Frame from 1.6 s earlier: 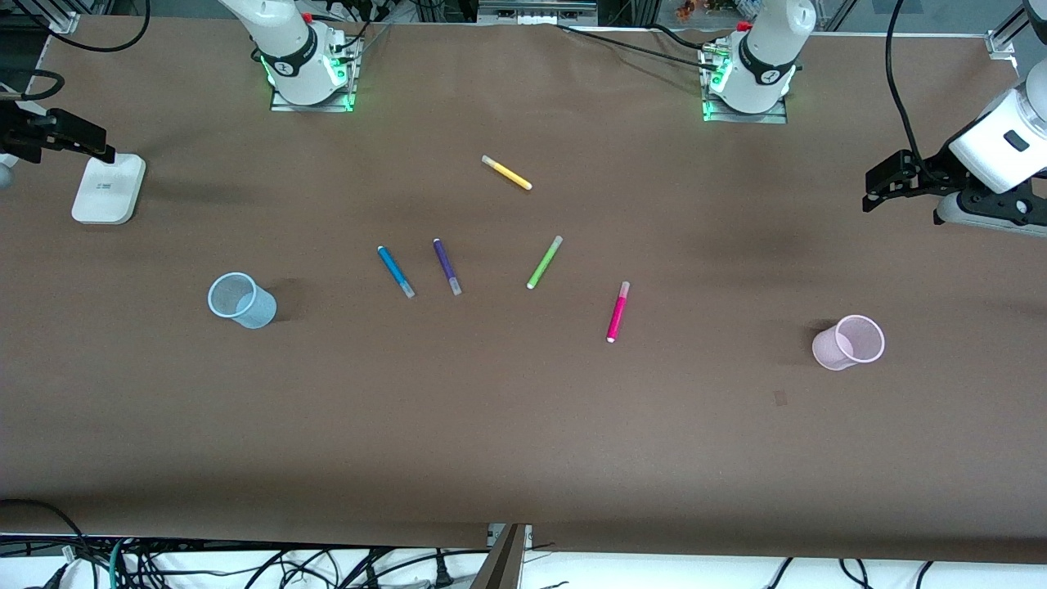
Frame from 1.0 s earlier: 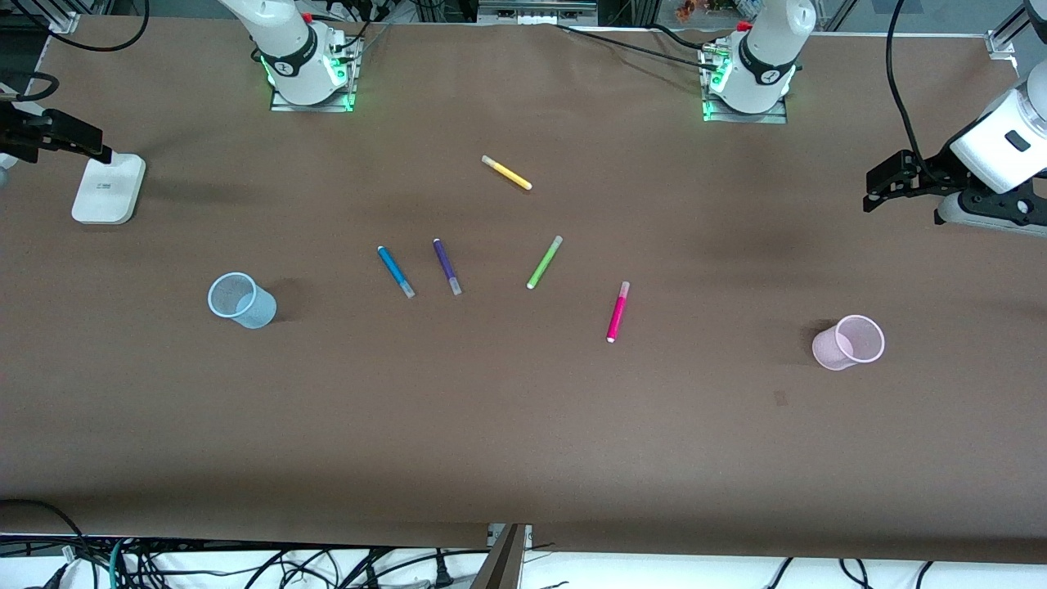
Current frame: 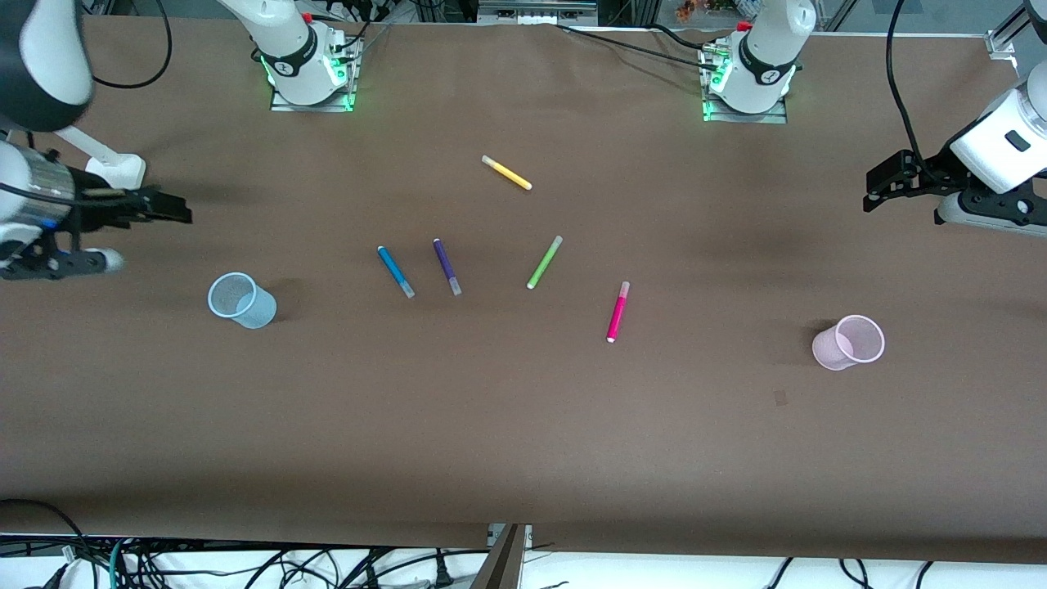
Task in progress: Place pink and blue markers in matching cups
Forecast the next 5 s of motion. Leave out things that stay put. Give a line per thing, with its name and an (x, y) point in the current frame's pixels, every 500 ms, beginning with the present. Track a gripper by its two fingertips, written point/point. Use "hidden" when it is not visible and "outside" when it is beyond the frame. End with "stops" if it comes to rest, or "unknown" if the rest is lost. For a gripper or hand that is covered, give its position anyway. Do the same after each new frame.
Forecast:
pink marker: (618, 311) (618, 311) (618, 311) (618, 311) (618, 311) (618, 311) (630, 316) (643, 322) hidden (847, 335) hidden
robot's left gripper: (867, 205)/(933, 215) (837, 223)/(898, 235) (726, 290)/(776, 304) (639, 287)/(683, 298) (616, 290)/(658, 299) (611, 288)/(643, 295) (621, 292)/(629, 293) (663, 295)/(671, 295) (792, 266)/(801, 269) (903, 258)/(913, 262) (909, 265)/(917, 270)
robot's right gripper: (127, 220)/(185, 216) (213, 273)/(266, 263) (280, 304)/(329, 289) (344, 322)/(386, 301) (374, 322)/(413, 301) (386, 309)/(423, 287) (384, 304)/(420, 283) (396, 297)/(406, 291) (397, 299)/(404, 295) (338, 310)/(346, 306) (287, 313)/(294, 306)

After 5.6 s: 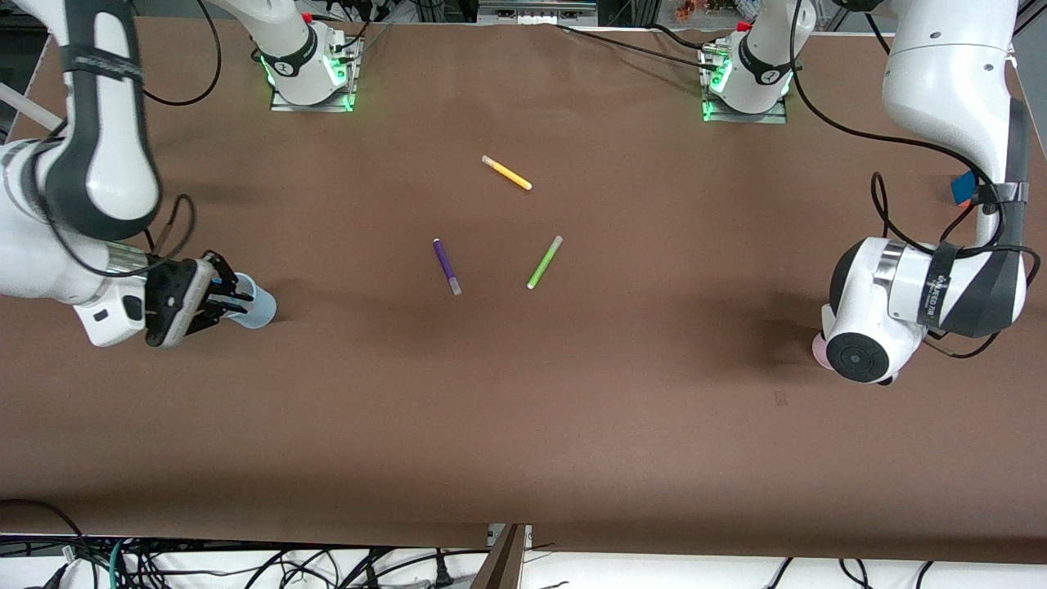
robot's left gripper: (918, 285)/(926, 291) (909, 299)/(918, 306) (885, 299)/(918, 324) (834, 293)/(894, 316) (833, 264)/(899, 277) (829, 244)/(894, 255) (823, 235)/(886, 246) (823, 228)/(887, 238) (846, 228)/(911, 236) stops
robot's right gripper: (244, 308)/(248, 300) (241, 297)/(242, 288) (237, 287)/(237, 278) (241, 287)/(241, 278) (248, 289)/(247, 280) (233, 314)/(233, 271) (208, 325)/(216, 275) (176, 316)/(198, 278) (152, 276)/(195, 254) (145, 218)/(205, 214) (73, 160)/(137, 162)

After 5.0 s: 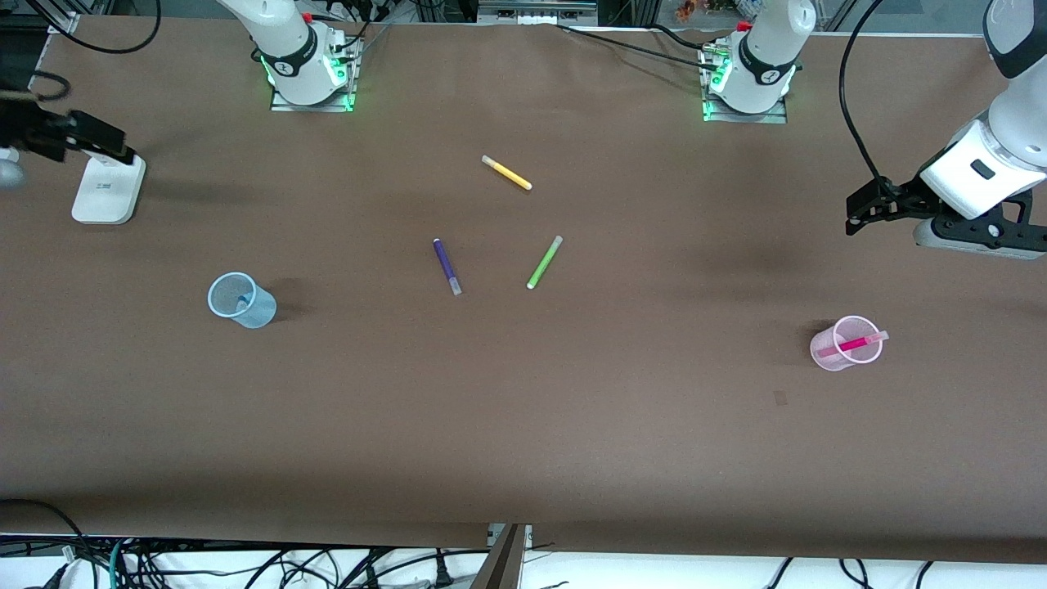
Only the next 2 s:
robot's right gripper: (67, 156)/(131, 159) (55, 124)/(123, 129) (76, 135)/(145, 137) (61, 144)/(130, 148) (59, 144)/(128, 149)

